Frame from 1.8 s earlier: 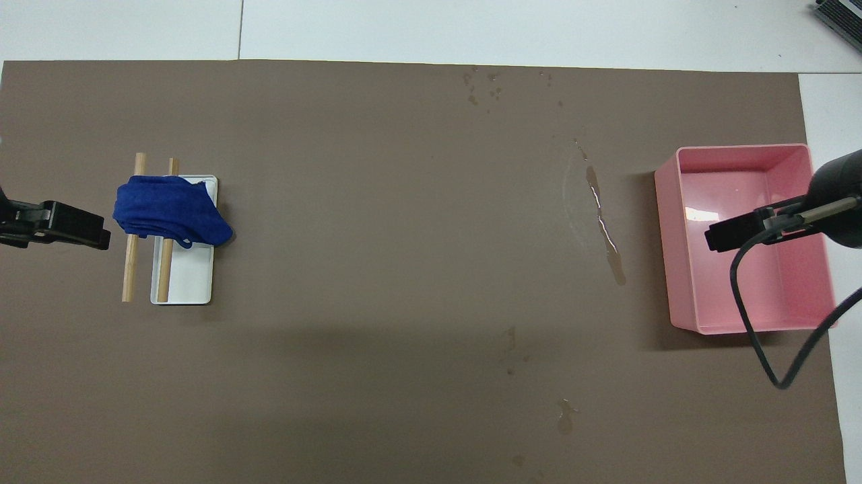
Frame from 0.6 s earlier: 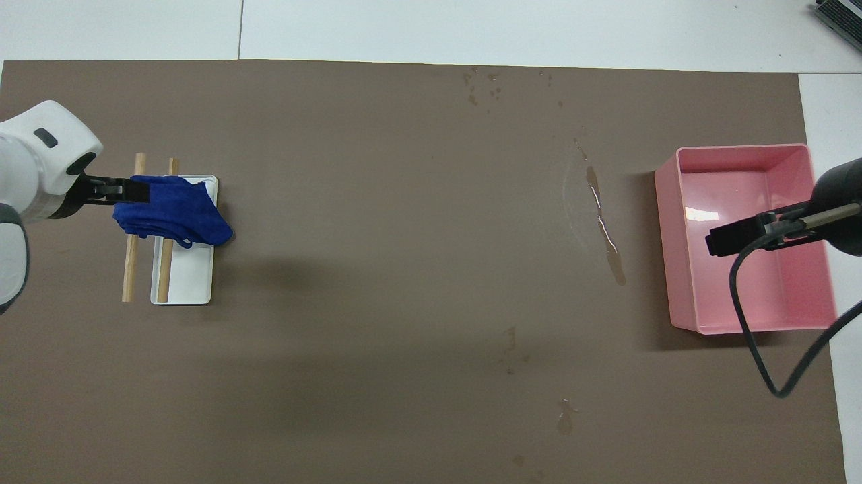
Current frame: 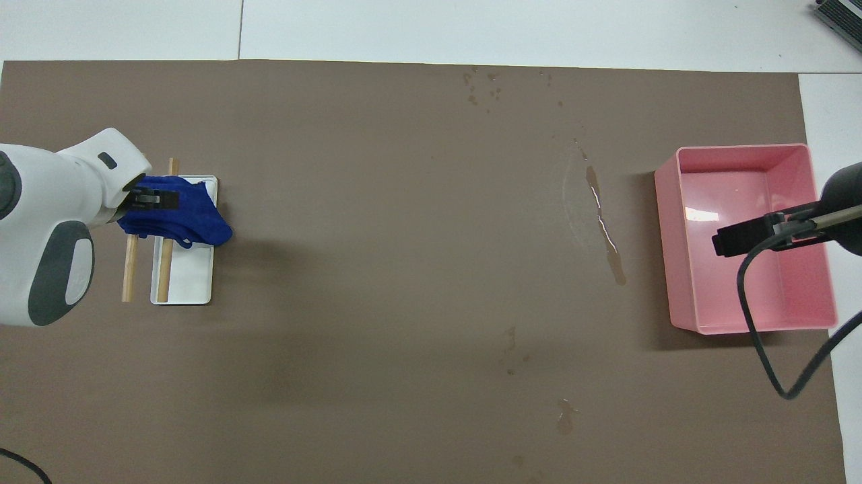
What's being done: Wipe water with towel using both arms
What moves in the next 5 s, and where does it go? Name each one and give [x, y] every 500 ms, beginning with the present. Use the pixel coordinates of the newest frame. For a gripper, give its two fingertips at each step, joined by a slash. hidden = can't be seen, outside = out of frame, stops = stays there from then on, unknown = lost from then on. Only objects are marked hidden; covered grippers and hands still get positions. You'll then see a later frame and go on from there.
blue towel: [171, 210] [173, 211] [176, 210] [173, 206] [168, 204] [225, 198] [311, 199] [375, 204] [405, 219] [424, 233] [429, 226]
robot's left gripper: [163, 200]/[103, 197] [164, 203]/[106, 198] [153, 201]/[119, 198] [139, 195]/[123, 194] [131, 194]/[119, 194] [189, 182]/[181, 188] [285, 179]/[283, 190] [346, 189]/[346, 201] [376, 202]/[376, 216] [402, 233]/[402, 246] [404, 219]/[404, 232]
robot's right gripper: [799, 229]/[721, 245] [799, 237]/[721, 254] [773, 237]/[700, 252] [704, 246]/[636, 241] [632, 251]/[576, 219] [563, 252]/[533, 188] [505, 266]/[489, 195] [449, 276]/[435, 206] [434, 275]/[422, 209] [441, 248]/[433, 180] [445, 242]/[439, 172]

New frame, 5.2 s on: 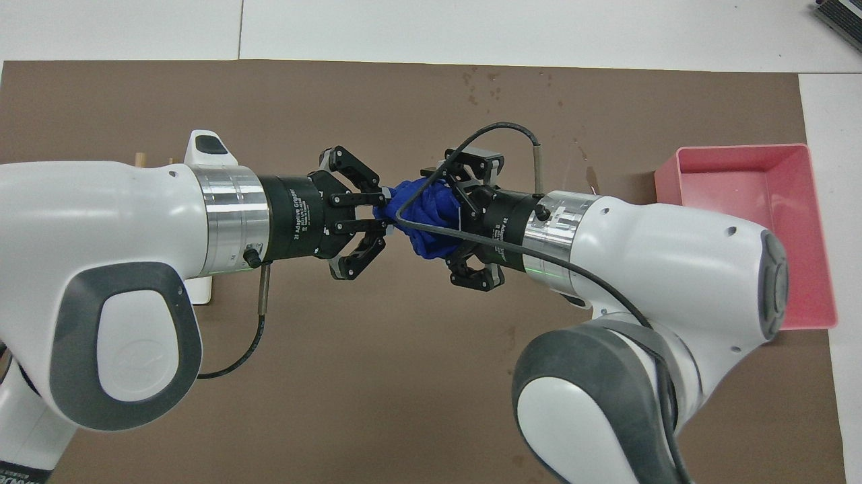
blue towel: [427, 216] [427, 218] [430, 212] [460, 220] [536, 234] [578, 229] [598, 213] [604, 196] [594, 184] [587, 179] [586, 190]
robot's left gripper: [401, 201]/[402, 214] [412, 201]/[414, 214] [413, 203]/[415, 217] [375, 169]/[377, 232] [307, 162]/[281, 225] [249, 197]/[192, 232] [162, 229]/[91, 234] [134, 234]/[63, 229] [132, 235]/[61, 231] [122, 236]/[46, 230] [124, 242]/[49, 236]
robot's right gripper: [431, 246]/[426, 177] [421, 238]/[417, 187] [422, 221]/[419, 197] [422, 237]/[416, 219] [535, 257]/[520, 251] [600, 252]/[587, 259] [625, 219]/[614, 227] [626, 194]/[616, 204] [611, 176]/[601, 186] [606, 167]/[596, 176] [601, 188]/[592, 194]

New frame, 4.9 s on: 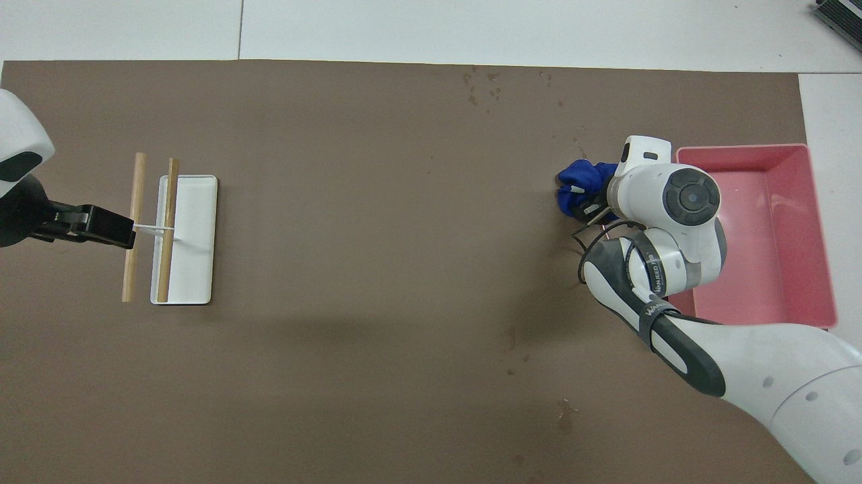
blue towel: [587, 188] [583, 196] [581, 216] [586, 245] [593, 265] [593, 264] [602, 251] [600, 240] [578, 232] [577, 211] [586, 193]
robot's right gripper: [601, 186]/[592, 193] [597, 202]/[589, 206] [596, 230]/[588, 234] [604, 262]/[596, 265] [608, 281]/[600, 284] [610, 274]/[604, 278] [626, 250]/[621, 255] [627, 239]/[621, 244] [597, 237]/[591, 242] [595, 209]/[589, 213] [606, 195]/[600, 199]

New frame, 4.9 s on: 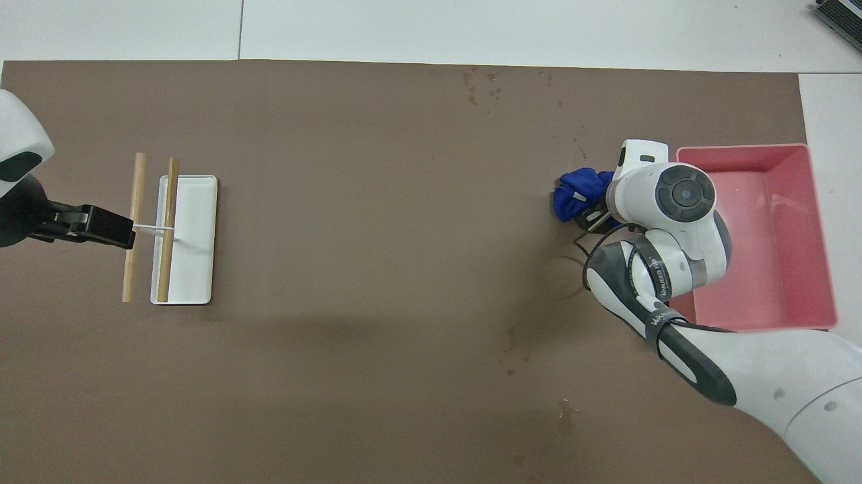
blue towel: [583, 195] [595, 187] [661, 200] [725, 211] [748, 220] [740, 228] [732, 239] stops
robot's right gripper: [603, 196]/[597, 201] [618, 194]/[611, 199] [678, 209]/[671, 215] [769, 221]/[761, 227] [768, 226]/[761, 233] [761, 232]/[756, 237] [784, 211]/[749, 244] [792, 186]/[745, 230] [794, 206]/[730, 243] [791, 220]/[723, 245] [789, 219]/[720, 241]

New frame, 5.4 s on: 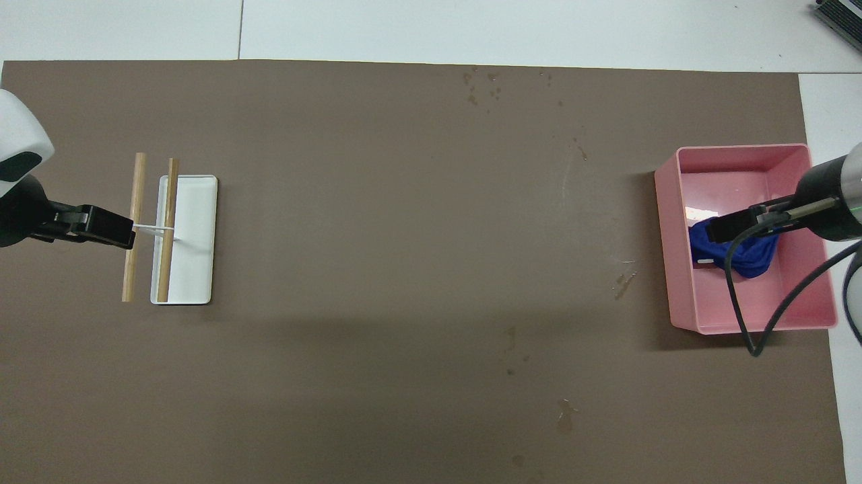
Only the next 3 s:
robot's right gripper: [780, 217]/[712, 233] [781, 219]/[713, 234] [787, 218]/[719, 233] [787, 220]/[718, 233] [788, 221]/[718, 232] [789, 221]/[718, 232] [809, 220]/[738, 229]

